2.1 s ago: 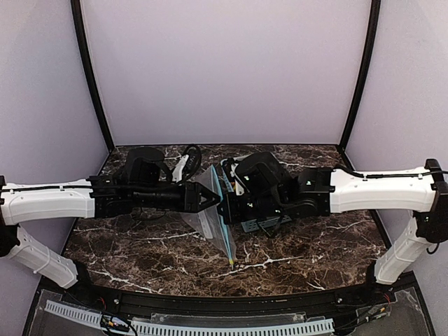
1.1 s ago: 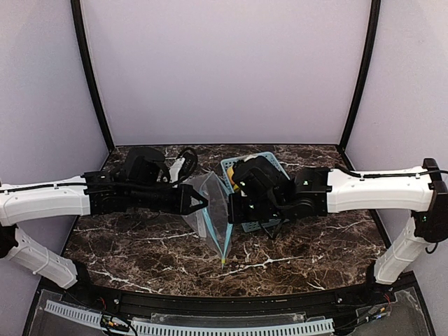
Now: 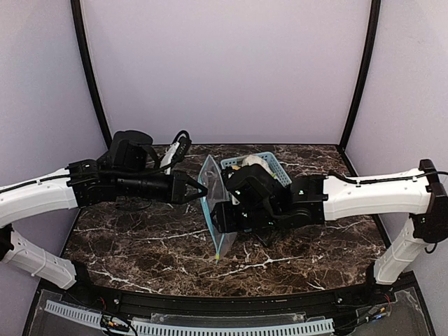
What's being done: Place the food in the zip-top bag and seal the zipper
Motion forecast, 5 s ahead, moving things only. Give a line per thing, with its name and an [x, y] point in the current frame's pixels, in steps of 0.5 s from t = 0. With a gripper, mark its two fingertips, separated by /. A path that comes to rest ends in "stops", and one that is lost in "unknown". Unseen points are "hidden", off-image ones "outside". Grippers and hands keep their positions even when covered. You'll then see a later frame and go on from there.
clear zip-top bag: [216, 207] [200, 201] [202, 208] [199, 208] [195, 207] [188, 201] [184, 200] stops
green round fruit: hidden hidden hidden hidden hidden [257, 211] [257, 211] [257, 211] [257, 211] [257, 209] [259, 197]
left gripper: [208, 190]/[208, 192] [208, 189]/[208, 191] [192, 195]/[192, 197] [187, 198]/[187, 200] [194, 202]/[194, 204] [186, 192]/[186, 194] [180, 189]/[180, 191] [180, 190]/[180, 192] [178, 190]/[178, 192] stops
right gripper: [211, 216]/[213, 219] [213, 223]/[214, 226] [226, 225]/[228, 228] [217, 222]/[222, 232] [205, 212]/[217, 228] [231, 198]/[243, 213] [250, 197]/[259, 209] [249, 203]/[265, 212] [248, 207]/[267, 212] [248, 206]/[268, 210] [250, 190]/[262, 198]

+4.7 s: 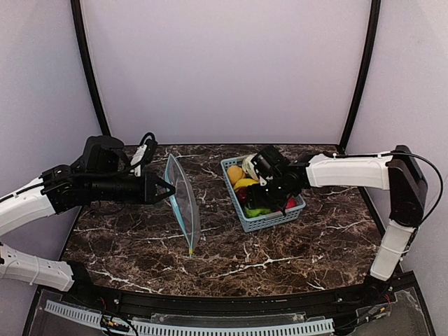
clear zip-top bag: [184, 202] [185, 202] [189, 202] [192, 202] [191, 204] [190, 211] [189, 216] [190, 214] [189, 216] [186, 217] [183, 217]
green round fruit: [257, 209] [260, 190] [250, 178] [217, 188] [200, 206] [207, 201] [204, 206] [179, 239] [174, 244] stops
left gripper: [175, 189]/[175, 191] [179, 190]/[179, 192] [191, 193]/[191, 195] [196, 193]/[196, 195] [196, 192]/[196, 195] [197, 195]/[197, 197] [199, 195]/[199, 197] [200, 190]/[200, 192] [196, 191]/[196, 193] [191, 192]/[191, 194] [186, 193]/[186, 195]
right gripper: [249, 205]/[268, 209] [251, 183]/[262, 191] [242, 172]/[251, 180] [213, 185]/[219, 189] [194, 204]/[200, 207] [199, 198]/[205, 203] [202, 194]/[210, 203] [200, 195]/[213, 210] [213, 189]/[229, 205] [241, 187]/[255, 201] [263, 188]/[274, 200]

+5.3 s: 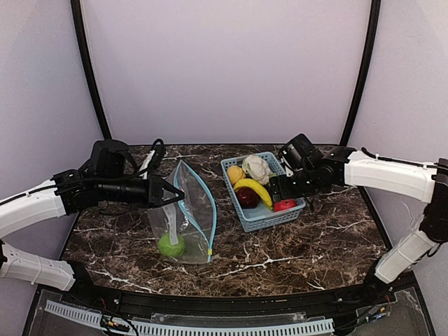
bright red apple: [285, 206] [285, 206] [284, 205] [282, 205] [282, 204] [282, 198] [260, 193] [221, 192] [191, 195] [198, 198] [197, 209]
right gripper: [270, 190]/[280, 202] [270, 197]/[290, 204] [271, 203]/[292, 205] [270, 205]/[292, 205] [271, 206]/[291, 205] [274, 196]/[289, 198] [253, 189]/[265, 192] [213, 191]/[223, 191] [183, 196]/[192, 195] [187, 197]/[198, 203] [185, 206]/[198, 215]

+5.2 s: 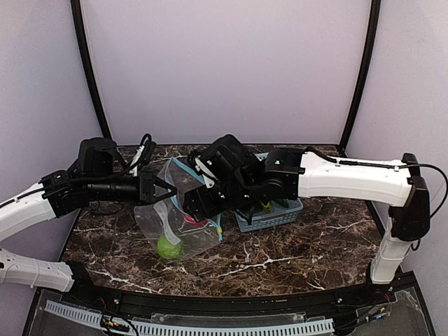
bright red apple: [197, 213] [190, 226] [184, 240] [181, 242] stops
right gripper: [184, 209]/[198, 218] [188, 198]/[204, 211] [191, 188]/[209, 204] [232, 175]/[250, 189] [239, 184]/[252, 197] [237, 191]/[251, 203] [235, 191]/[252, 201] [234, 191]/[252, 200] [234, 192]/[253, 200] [235, 193]/[253, 201] [237, 194]/[253, 203]

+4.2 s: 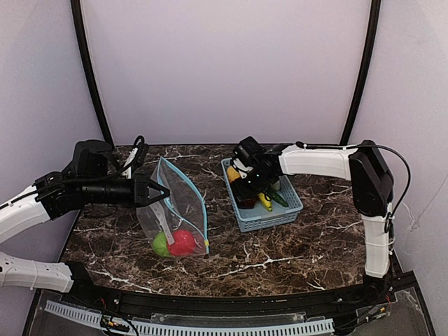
dark red fruit: [246, 198] [246, 198] [247, 199] [248, 199] [247, 199] [246, 199] [249, 190] [251, 173] [224, 167] [185, 184] [184, 193]
right gripper: [234, 192]/[253, 200] [236, 193]/[253, 201] [238, 195]/[254, 203] [239, 197]/[254, 205] [239, 197]/[254, 206] [237, 197]/[253, 206] [241, 188]/[255, 199] [245, 170]/[255, 183] [220, 169]/[233, 180] [180, 187]/[193, 195] [175, 197]/[190, 206]

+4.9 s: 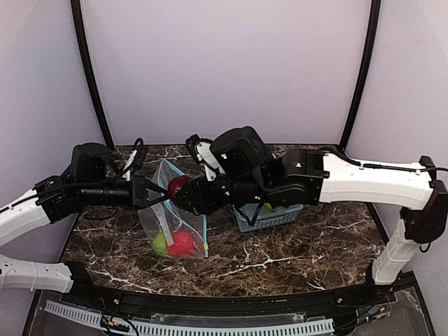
dark red fruit: [183, 192] [185, 202] [187, 213] [188, 218] [188, 218] [189, 218] [190, 218] stops
white cauliflower: hidden hidden hidden hidden hidden [256, 169] [256, 170] [256, 170] [257, 165] [257, 157] [242, 162]
right gripper: [174, 197]/[190, 205] [177, 197]/[193, 209] [180, 197]/[197, 214] [190, 186]/[208, 206] [215, 180]/[229, 198] [248, 167]/[259, 181] [247, 170]/[262, 180] [247, 172]/[264, 178] [252, 166]/[265, 172] [257, 158]/[267, 164] [250, 166]/[259, 164]

